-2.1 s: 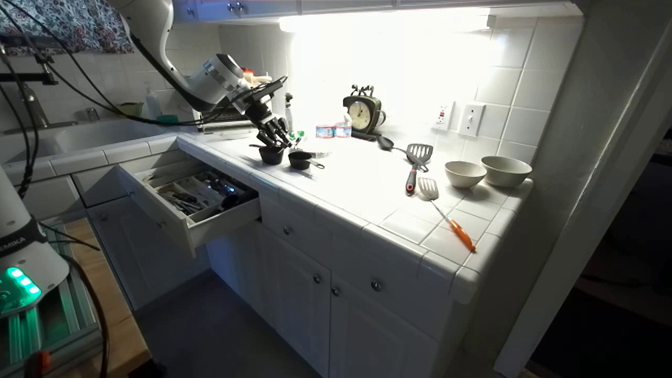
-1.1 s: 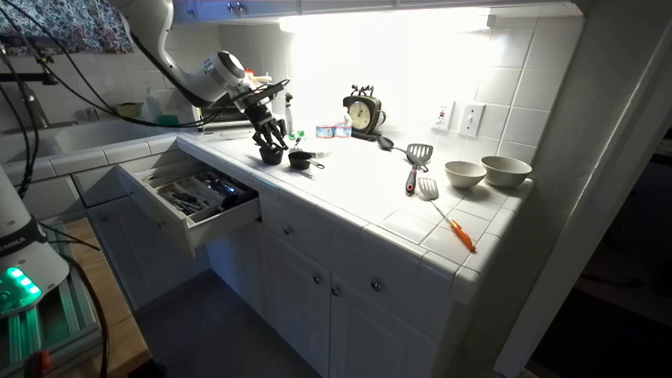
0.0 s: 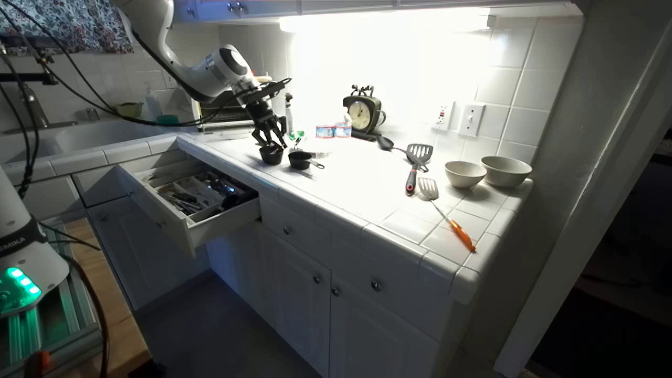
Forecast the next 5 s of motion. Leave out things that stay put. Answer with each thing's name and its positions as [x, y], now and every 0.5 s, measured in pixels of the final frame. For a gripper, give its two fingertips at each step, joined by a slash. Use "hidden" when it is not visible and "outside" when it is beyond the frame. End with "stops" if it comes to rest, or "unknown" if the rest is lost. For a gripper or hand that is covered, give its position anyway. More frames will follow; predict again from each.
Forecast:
white plastic spoon: [279, 149] [280, 148] [281, 146] [283, 145] [287, 144] [292, 144] [296, 145] [300, 145] [303, 143] [306, 139] [309, 136]
gripper: [286, 147]/[282, 150] [286, 147]/[282, 149] [287, 145]/[283, 147] [290, 141]/[285, 143] [296, 138]/[292, 140] [302, 139]/[298, 142] [308, 142]/[303, 144] [312, 141]/[307, 144] [313, 136]/[309, 139] [316, 132]/[312, 135] [318, 128]/[314, 132]

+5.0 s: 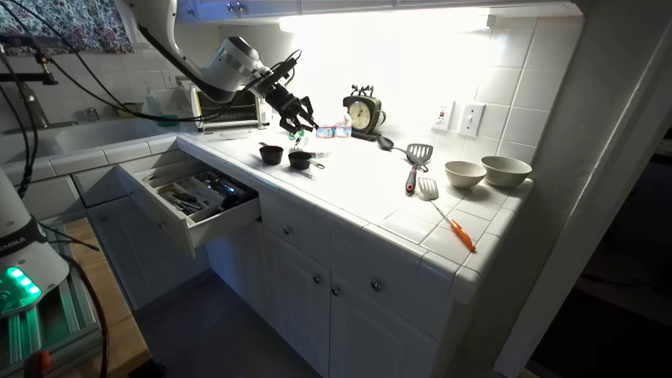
white plastic spoon: [309, 136] [310, 136] [309, 134] [308, 133] [308, 131] [307, 127] [307, 124] stops
gripper: [318, 128]/[314, 132] [318, 127]/[316, 130] [318, 124]/[315, 128] [316, 121]/[314, 125] [313, 120]/[311, 123] [311, 116]/[309, 119] [312, 112]/[310, 115] [313, 107]/[311, 110] stops

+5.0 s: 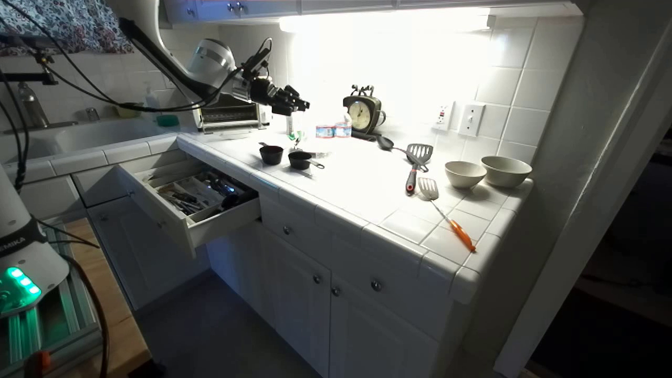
white plastic spoon: [303, 120] [293, 130] [284, 137] [280, 141] [279, 145] [276, 148] [274, 150] stops
gripper: [309, 106]/[307, 108] [300, 119]/[297, 121] [291, 126]/[288, 129] [288, 131]/[286, 134] [287, 138]/[284, 140] [284, 143]/[281, 145] [281, 146]/[278, 149] [281, 148]/[277, 150] stops

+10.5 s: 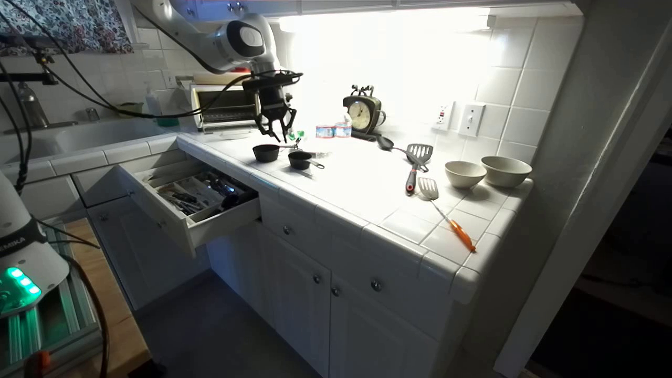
white plastic spoon: [280, 145] [283, 147] [286, 149] [289, 151] [292, 152] [295, 152] [297, 150] [299, 148] [300, 146] stops
gripper: [286, 143]/[281, 144] [287, 146]/[282, 147] [290, 149]/[285, 150] [294, 151]/[289, 152] [298, 150]/[293, 151] [301, 149]/[296, 151] [304, 148]/[299, 150] [306, 145]/[301, 147] [309, 142]/[304, 144] [310, 138]/[305, 141] [311, 134]/[306, 137]

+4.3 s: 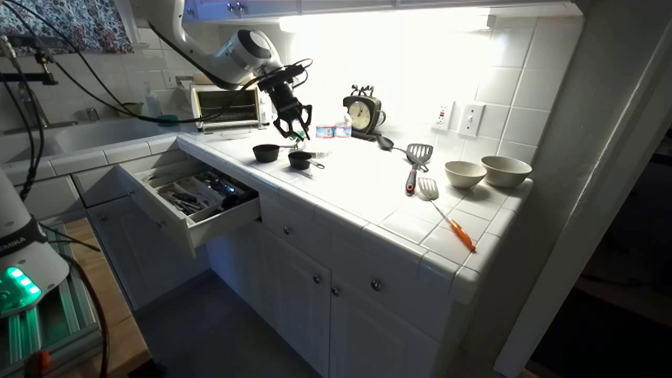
white plastic spoon: [300, 145] [301, 142] [301, 140] [301, 138] [301, 135] [301, 133] [301, 130] [302, 128] stops
gripper: [309, 140]/[305, 142] [310, 136]/[306, 139] [311, 132]/[307, 135] [310, 129]/[306, 132] [310, 126]/[306, 129] [308, 124]/[304, 127] [308, 120]/[304, 123] [308, 117]/[305, 120] [307, 114]/[304, 118] stops

